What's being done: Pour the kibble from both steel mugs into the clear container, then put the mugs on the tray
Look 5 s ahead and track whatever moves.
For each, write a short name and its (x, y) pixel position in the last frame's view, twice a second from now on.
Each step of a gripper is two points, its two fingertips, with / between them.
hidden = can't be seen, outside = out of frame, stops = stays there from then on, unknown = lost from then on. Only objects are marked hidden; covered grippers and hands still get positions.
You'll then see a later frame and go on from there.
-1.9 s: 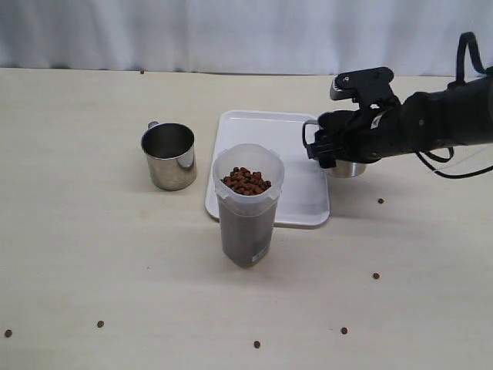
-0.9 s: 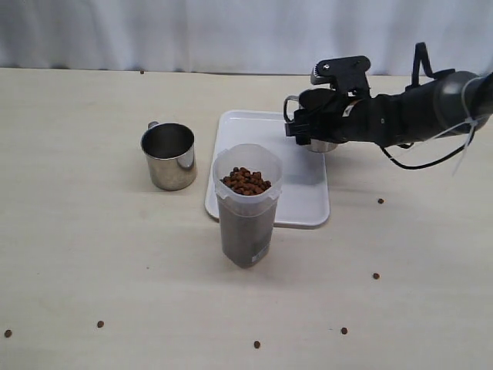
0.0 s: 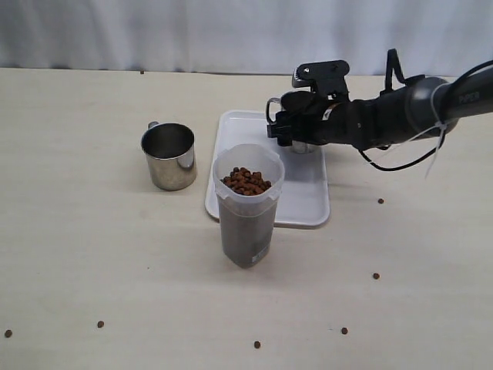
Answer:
robot's right gripper: (278, 129)/(310, 124) (277, 127)/(308, 123) (275, 130)/(310, 125) (283, 126)/(322, 121) (307, 128)/(351, 122) (401, 184)/(405, 183) (447, 165)/(451, 165) outside outside stops

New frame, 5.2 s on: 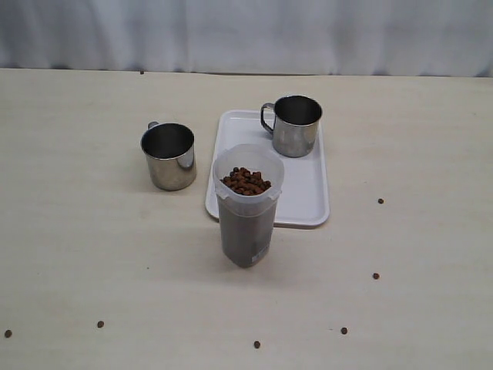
steel mug: (169, 156) (169, 156) (169, 156) (169, 156) (169, 155) (171, 147) (182, 124) (213, 118) (227, 126) (241, 137) (248, 139)
robot's left gripper: outside (66, 160)/(66, 160) (126, 178)/(126, 178) (125, 154)/(147, 181) (170, 141)/(191, 169) (172, 136)/(192, 159) (189, 104)/(207, 129) (223, 106)/(238, 134) (232, 114)/(245, 142) (251, 124)/(263, 152) (255, 128)/(267, 155)

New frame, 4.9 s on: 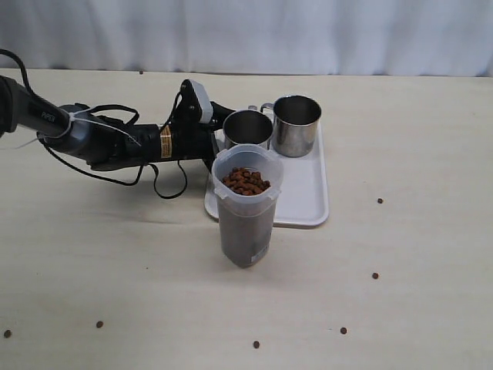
robot's left gripper: (255, 128)/(267, 155) (254, 126)/(268, 156) (249, 122)/(261, 154) (206, 98)/(219, 125) (164, 74)/(177, 88) (134, 30)/(134, 30) outside outside outside outside outside

